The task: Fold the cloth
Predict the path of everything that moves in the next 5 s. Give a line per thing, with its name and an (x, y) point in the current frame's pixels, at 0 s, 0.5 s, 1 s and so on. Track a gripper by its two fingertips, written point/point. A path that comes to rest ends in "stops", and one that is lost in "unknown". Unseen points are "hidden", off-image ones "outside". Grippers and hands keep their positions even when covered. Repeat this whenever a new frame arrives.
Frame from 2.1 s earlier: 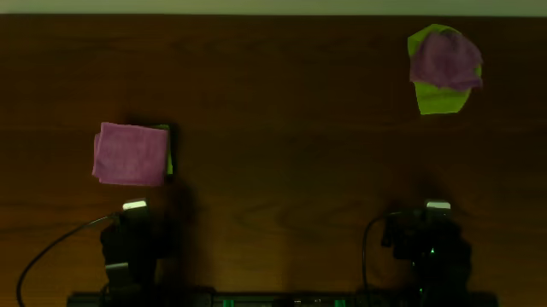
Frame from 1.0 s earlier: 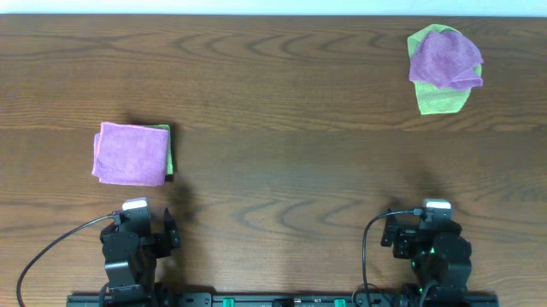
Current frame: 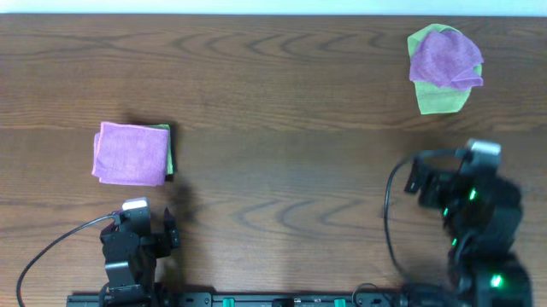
purple cloth: (445, 61) (445, 61) (445, 61) (445, 61) (445, 61) (445, 61) (445, 61) (443, 63) (430, 75) (395, 94) (344, 104)
robot's right gripper: (418, 149)/(469, 160) (454, 85)/(503, 105) (462, 86)/(506, 107) (464, 63)/(506, 83) (451, 43)/(487, 62) (434, 55)/(464, 75) (436, 60)/(452, 72) (440, 77)/(440, 77) (429, 65)/(429, 65) (367, 92)/(367, 92) (304, 104)/(304, 104)

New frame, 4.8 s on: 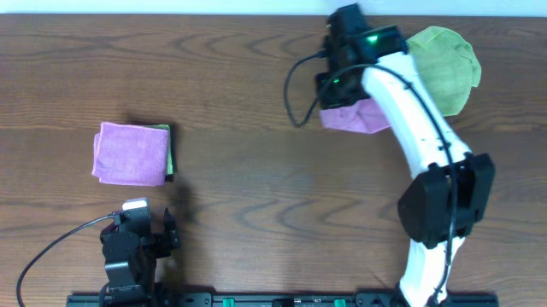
purple cloth: (361, 104) (319, 105) (307, 105) (301, 107) (301, 108) (301, 108) (301, 108) (300, 108) (299, 108) (297, 107) (292, 107)
robot's right gripper: (325, 103)/(325, 103) (293, 99)/(293, 99) (249, 118)/(260, 113) (227, 137)/(247, 123) (276, 96)/(305, 96) (286, 89)/(311, 95) (289, 106)/(310, 113) (284, 108)/(303, 115) (275, 112)/(291, 118) (278, 107)/(278, 107) (255, 97)/(255, 97)

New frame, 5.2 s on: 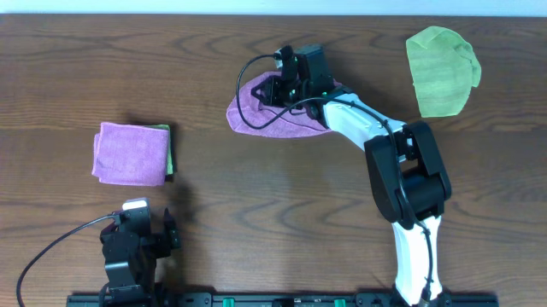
purple cloth: (289, 107) (287, 106) (286, 104) (285, 104) (285, 104) (285, 104) (285, 105) (285, 107) (276, 122) (273, 129) (273, 129)
robot's right gripper: (252, 89)/(254, 90) (243, 70)/(253, 72) (222, 65)/(240, 69) (259, 91)/(284, 101) (260, 104)/(285, 109) (251, 116)/(274, 117) (265, 123)/(265, 123) (264, 142)/(264, 142) (241, 175)/(241, 175) (225, 186)/(233, 183) (193, 162)/(223, 152)

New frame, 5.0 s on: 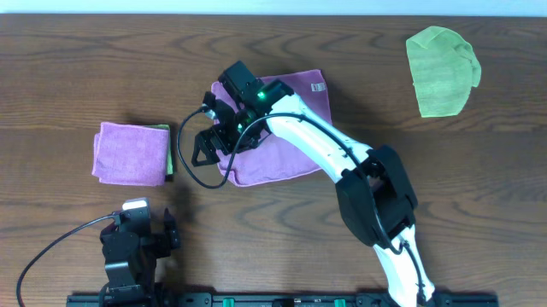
robot's left gripper: (123, 219)/(166, 211) (123, 219)/(166, 211) (120, 209)/(164, 202) (142, 202)/(184, 201) (180, 181)/(212, 176) (197, 195)/(225, 178) (203, 177)/(227, 153) (213, 182)/(232, 152) (220, 188)/(236, 157) (227, 185)/(243, 156) (228, 182)/(240, 160)
robot's right gripper: (193, 163)/(222, 153) (250, 115)/(285, 108) (302, 104)/(342, 93) (347, 111)/(387, 103) (357, 186)/(396, 182) (348, 191)/(381, 198) (340, 158)/(368, 173) (333, 153)/(355, 171) (331, 150)/(351, 170) (328, 150)/(344, 170) (323, 155)/(336, 169)

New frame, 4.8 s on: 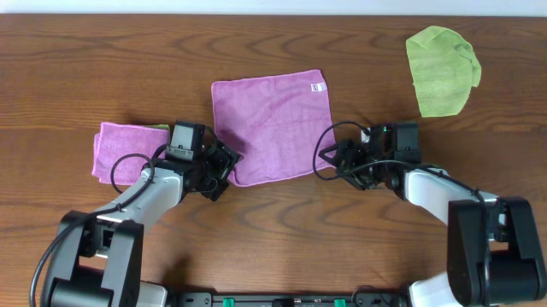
purple cloth: (273, 129) (273, 129) (273, 129) (273, 130) (273, 137) (276, 148) (282, 155) (282, 149) (283, 144) (283, 140) (284, 136)
robot's left gripper: (228, 183)/(241, 158) (228, 182)/(240, 160) (228, 182)/(241, 159) (233, 176)/(236, 170) (236, 178)/(236, 177) (236, 193)/(236, 192) (235, 211)/(235, 210) (236, 193)/(236, 192) (231, 158)/(232, 158) (228, 139)/(229, 138) (223, 121)/(223, 121)
robot's right gripper: (321, 154)/(336, 170) (325, 152)/(339, 168) (324, 152)/(335, 163) (325, 158)/(326, 159) (320, 169)/(320, 169) (327, 193)/(327, 193) (338, 208)/(338, 208) (338, 188)/(338, 188) (340, 163)/(340, 163) (340, 152)/(340, 152) (337, 124)/(337, 124)

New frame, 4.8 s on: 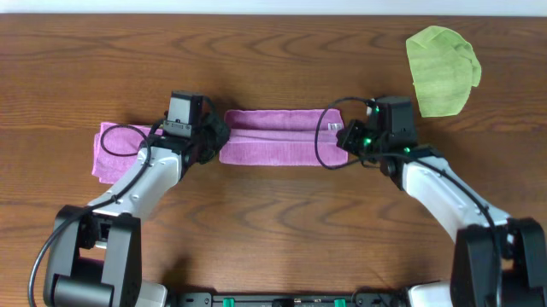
robot's left gripper: (225, 131)/(226, 131) (224, 122)/(225, 121) (226, 110)/(227, 109) (225, 110)/(225, 109) (216, 114)/(225, 103) (213, 120)/(234, 96) (229, 113)/(231, 111) (247, 119)/(247, 118) (244, 127)/(244, 127) (240, 128)/(241, 128) (238, 129)/(238, 129)
robot's right gripper: (339, 132)/(339, 132) (338, 120)/(338, 120) (337, 117)/(337, 117) (337, 113)/(337, 113) (335, 108)/(345, 113) (333, 116)/(358, 129) (336, 137)/(364, 155) (334, 139)/(361, 160) (328, 141)/(352, 162) (323, 136)/(342, 154) (322, 138)/(336, 150)

